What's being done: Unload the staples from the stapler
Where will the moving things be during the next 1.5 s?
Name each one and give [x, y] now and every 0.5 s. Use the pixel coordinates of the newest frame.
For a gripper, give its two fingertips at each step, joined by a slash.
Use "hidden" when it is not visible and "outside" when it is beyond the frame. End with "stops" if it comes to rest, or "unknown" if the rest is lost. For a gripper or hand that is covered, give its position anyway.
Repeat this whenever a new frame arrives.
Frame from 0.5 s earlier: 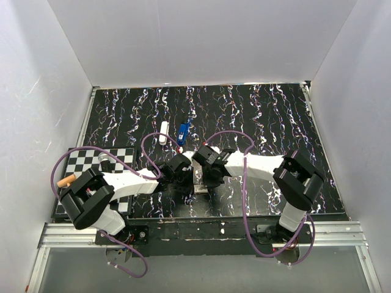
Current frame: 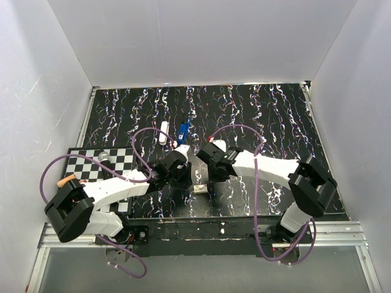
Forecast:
robot's left gripper: [186, 182]/[191, 183] [177, 162]/[189, 165] [162, 147]/[185, 154] [154, 140]/[178, 148]
robot's right gripper: [214, 180]/[215, 180] [225, 165]/[236, 164] [236, 152]/[256, 151] [237, 148]/[259, 146]

